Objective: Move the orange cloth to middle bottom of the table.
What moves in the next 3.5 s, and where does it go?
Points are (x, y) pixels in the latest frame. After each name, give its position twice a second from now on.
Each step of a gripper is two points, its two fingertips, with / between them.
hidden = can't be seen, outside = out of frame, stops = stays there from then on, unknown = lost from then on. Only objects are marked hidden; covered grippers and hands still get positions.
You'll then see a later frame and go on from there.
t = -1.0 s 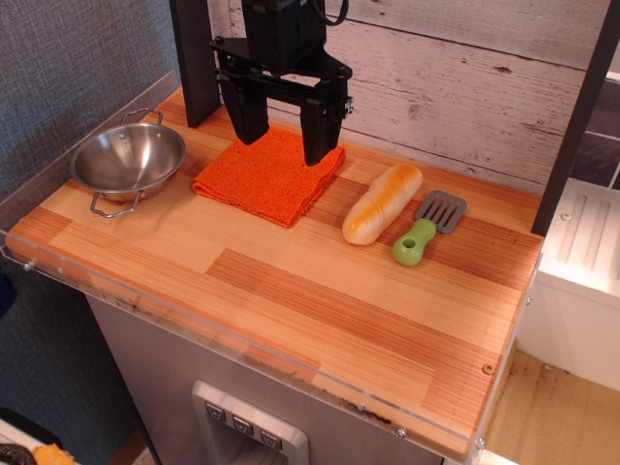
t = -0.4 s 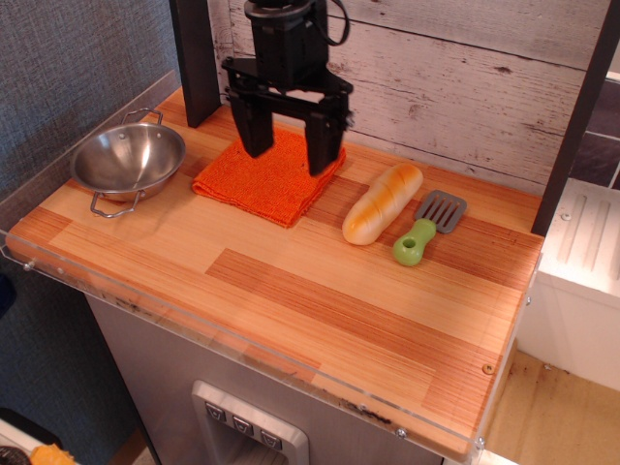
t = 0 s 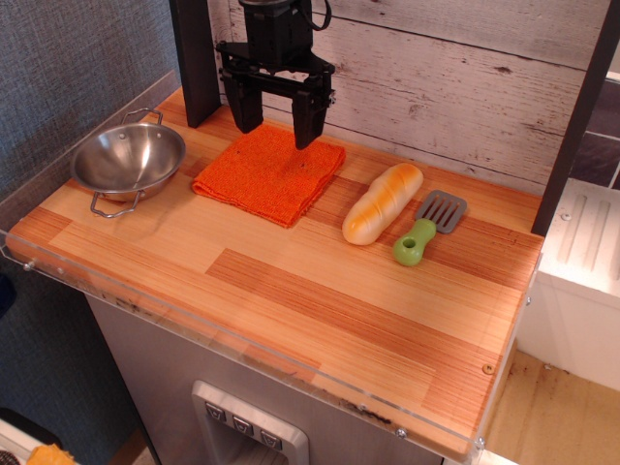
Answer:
orange cloth: (269, 173) (269, 173) (269, 174) (265, 192) (242, 256) (228, 276) stops
black robot gripper: (249, 131)/(304, 146) (244, 154)/(293, 174) (239, 174)/(283, 198) (234, 193)/(279, 216) (207, 256)/(258, 281) (193, 257)/(248, 281) (236, 171)/(293, 198) (230, 152)/(293, 178)

